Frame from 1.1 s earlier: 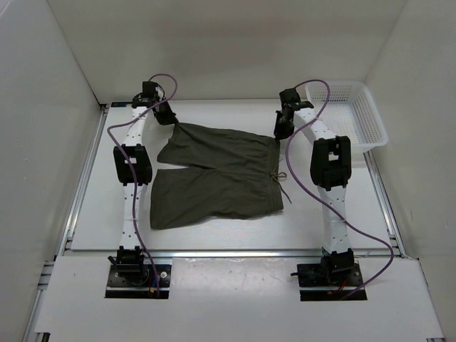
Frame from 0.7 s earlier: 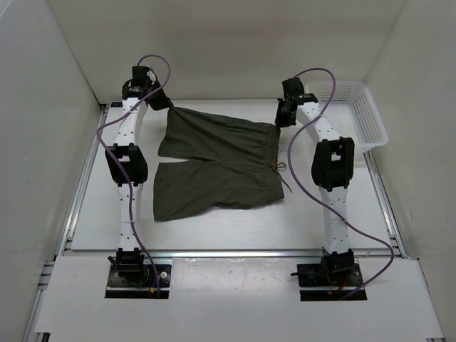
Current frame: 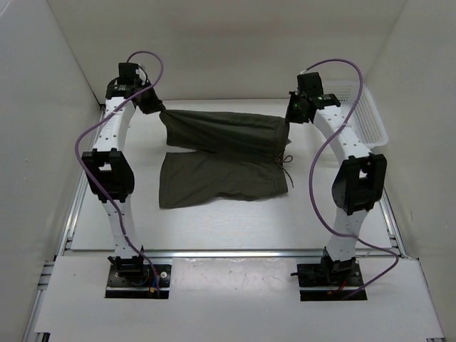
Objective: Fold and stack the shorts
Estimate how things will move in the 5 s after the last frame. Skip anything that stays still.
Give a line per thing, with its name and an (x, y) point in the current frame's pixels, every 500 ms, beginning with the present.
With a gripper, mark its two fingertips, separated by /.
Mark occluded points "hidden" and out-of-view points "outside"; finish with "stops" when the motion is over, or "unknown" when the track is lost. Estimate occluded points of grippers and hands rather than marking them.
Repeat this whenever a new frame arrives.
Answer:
olive green shorts: (223, 157) (222, 172) (221, 179) (221, 179) (221, 180) (222, 180) (223, 180) (230, 178) (244, 177) (258, 182) (262, 187)
robot's left gripper: (163, 108)/(163, 108) (158, 152)/(158, 152) (151, 195)/(164, 186) (150, 196)/(165, 187) (161, 197)/(166, 194) (168, 195)/(168, 195) (168, 191)/(168, 191) (174, 169)/(174, 169) (211, 137)/(211, 137) (276, 180)/(276, 180) (276, 186)/(276, 186)
robot's right gripper: (289, 120)/(289, 120) (289, 154)/(289, 154) (290, 188)/(304, 191) (280, 174)/(296, 178) (281, 170)/(300, 176) (283, 176)/(283, 176) (281, 202)/(281, 202) (277, 182)/(287, 184) (283, 171)/(293, 173) (310, 185)/(318, 189) (290, 195)/(302, 201)

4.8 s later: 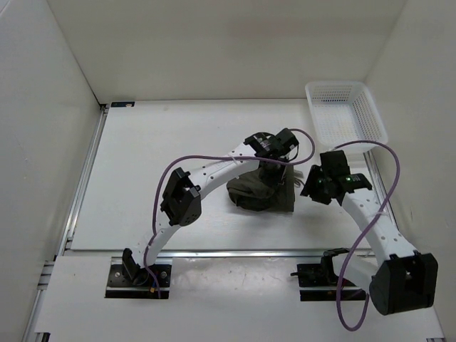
robot's left gripper: (276, 188)/(276, 188) (276, 186)/(276, 186) (282, 185)/(282, 185) (273, 195)/(283, 196) (265, 177)/(275, 177) (228, 179)/(238, 178) (225, 182)/(234, 181) (233, 186)/(237, 187) (234, 200)/(238, 200) (225, 186)/(235, 187) (173, 167)/(198, 163)
robot's right gripper: (302, 193)/(312, 198) (288, 197)/(293, 199) (284, 193)/(284, 193) (285, 193)/(285, 193) (287, 189)/(299, 194) (277, 188)/(291, 192) (278, 195)/(278, 195) (287, 183)/(287, 183) (288, 194)/(288, 194) (287, 177)/(306, 182) (300, 168)/(325, 175)

